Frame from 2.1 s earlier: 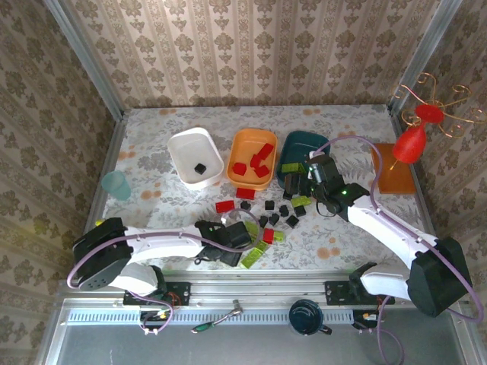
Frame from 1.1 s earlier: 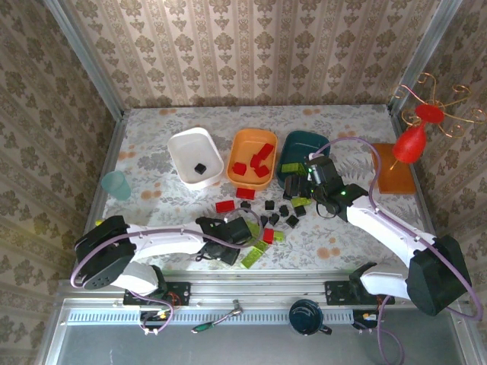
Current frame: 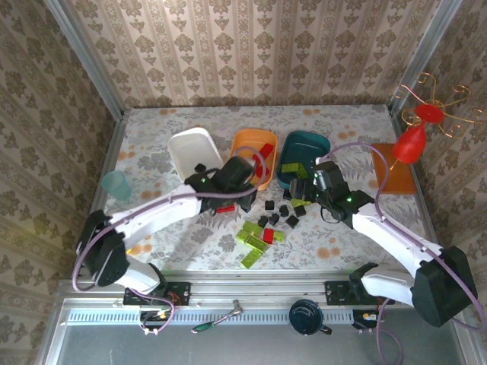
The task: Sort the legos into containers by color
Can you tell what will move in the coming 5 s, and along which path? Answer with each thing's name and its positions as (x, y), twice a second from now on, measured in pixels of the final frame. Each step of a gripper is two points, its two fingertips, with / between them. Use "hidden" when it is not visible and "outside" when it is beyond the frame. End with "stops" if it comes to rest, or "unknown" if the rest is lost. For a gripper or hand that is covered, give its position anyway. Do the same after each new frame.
small black lego brick: (274, 219) (274, 219) (274, 219) hidden hidden hidden hidden hidden hidden (196, 163) (196, 163)
robot's left gripper: (243, 191)/(251, 193) (287, 153)/(294, 155) (284, 148)/(302, 151) (232, 172)/(257, 176) (212, 193)/(238, 198) (194, 197)/(221, 200) (181, 200)/(209, 202) (177, 207)/(205, 209) (178, 210)/(206, 212) (207, 217)/(231, 222) (227, 228)/(245, 235)
robot's right gripper: (296, 185)/(318, 186) (301, 188)/(323, 190) (298, 195)/(318, 196) (275, 220)/(291, 217) (267, 215)/(281, 218) (270, 213)/(280, 217) (275, 209)/(279, 210) (216, 173)/(220, 172) (197, 161)/(211, 159) (231, 177)/(247, 174) (267, 192)/(284, 191)

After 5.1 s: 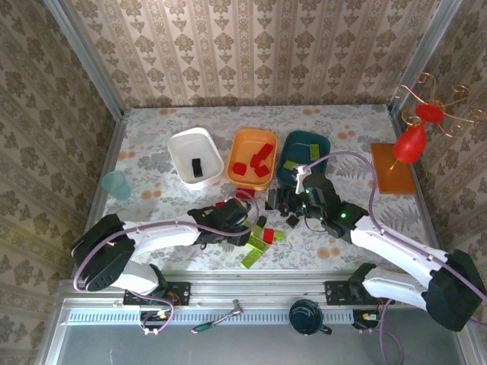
robot's left gripper: (228, 227)/(244, 233) (216, 228)/(234, 233) (222, 229)/(240, 236) (226, 230)/(235, 234) (256, 202)/(267, 208) (259, 197)/(268, 202) (240, 212)/(254, 219) (233, 213)/(246, 219) (234, 210)/(245, 215) (236, 213)/(243, 216) (271, 168)/(279, 171)
robot's right gripper: (270, 192)/(287, 191) (277, 192)/(295, 191) (279, 192)/(297, 192) (283, 192)/(301, 192) (297, 192)/(316, 193) (300, 194)/(319, 195) (300, 197)/(319, 198) stops

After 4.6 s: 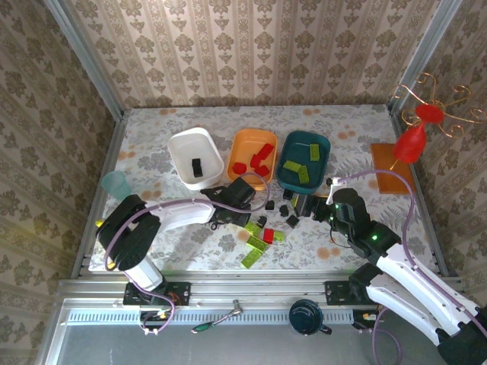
small black lego brick: (262, 221) (262, 221) (262, 221) (262, 221) hidden hidden hidden hidden hidden (206, 162) (206, 162)
small green lego brick: hidden hidden hidden (288, 166) (286, 172) (284, 176) hidden hidden hidden hidden hidden
robot's left gripper: (237, 213)/(245, 216) (282, 158)/(290, 161) (292, 158)/(304, 160) (267, 152)/(285, 156) (220, 187)/(245, 192) (202, 202)/(228, 206) (199, 204)/(224, 207) (190, 211)/(216, 214) (192, 217)/(217, 220) (227, 240)/(244, 251) (247, 250)/(258, 262)
robot's right gripper: (300, 197)/(320, 198) (303, 198)/(322, 200) (305, 202)/(325, 204) (289, 215)/(305, 214) (257, 218)/(272, 213) (255, 220)/(269, 215) (256, 219)/(264, 217) (216, 182)/(223, 179) (195, 156)/(208, 154) (234, 158)/(249, 158) (252, 172)/(267, 171)

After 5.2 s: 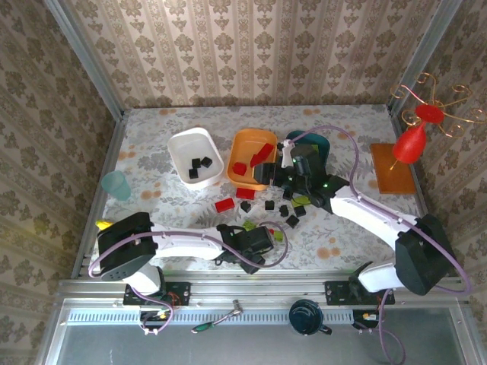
robot's left gripper: (246, 250)/(256, 262) (245, 251)/(251, 258) (262, 192)/(270, 197) (303, 151)/(312, 155) (291, 145)/(307, 151) (247, 181)/(269, 192) (194, 191)/(218, 201) (190, 197)/(216, 206) (190, 197)/(216, 206) (190, 198)/(216, 206) (193, 201)/(218, 209)
robot's right gripper: (255, 170)/(270, 169) (267, 172)/(283, 172) (290, 180)/(308, 182) (301, 190)/(319, 191) (295, 197)/(312, 197) (266, 227)/(282, 221) (241, 242)/(252, 231) (249, 247)/(260, 234) (248, 249)/(257, 238) (248, 254)/(255, 243) (253, 223)/(259, 218)

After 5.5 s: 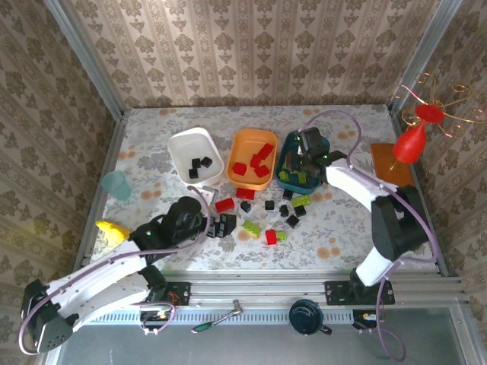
square red lego brick: (271, 236) (271, 236) hidden hidden hidden hidden hidden hidden hidden (247, 145) (247, 145)
robot's left gripper: (211, 208)/(234, 216) (236, 220)/(256, 230) (263, 222)/(281, 237) (262, 226)/(277, 241) (266, 230)/(276, 241) (266, 224)/(276, 233) (252, 159)/(264, 163) (244, 144)/(258, 147) (245, 137)/(265, 142) (227, 183)/(253, 193) (209, 191)/(236, 198)
robot's right gripper: (291, 161)/(298, 161) (284, 153)/(303, 155) (293, 175)/(313, 176) (296, 176)/(316, 177) (298, 175)/(317, 177) (298, 175)/(318, 177) (300, 178)/(320, 181) (294, 200)/(314, 200) (281, 225)/(300, 222) (274, 236)/(293, 231) (273, 233)/(282, 230)

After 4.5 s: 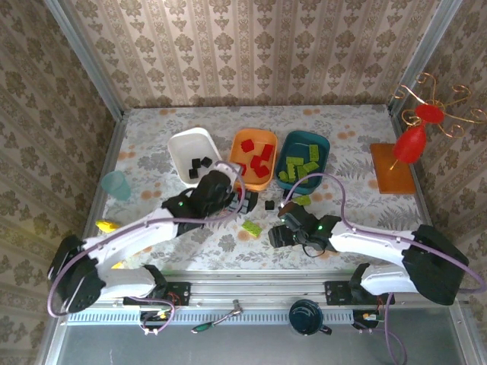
small green lego brick: hidden hidden hidden (301, 178) hidden hidden hidden hidden hidden hidden (310, 183)
robot's left gripper: (227, 183)/(253, 192) (209, 191)/(236, 198) (204, 197)/(230, 203) (204, 200)/(230, 205) (218, 206)/(242, 215) (213, 203)/(233, 212) (215, 202)/(232, 210) (221, 215)/(229, 219) (228, 185)/(236, 188) (234, 162)/(251, 166) (213, 183)/(239, 189)
robot's right gripper: (274, 236)/(293, 231) (273, 233)/(283, 231) (286, 177)/(294, 177) (289, 155)/(307, 157) (285, 169)/(305, 169) (288, 171)/(308, 171) (289, 171)/(309, 171) (289, 171)/(309, 171) (292, 179)/(312, 180) (291, 187)/(311, 186) (251, 208)/(275, 200)

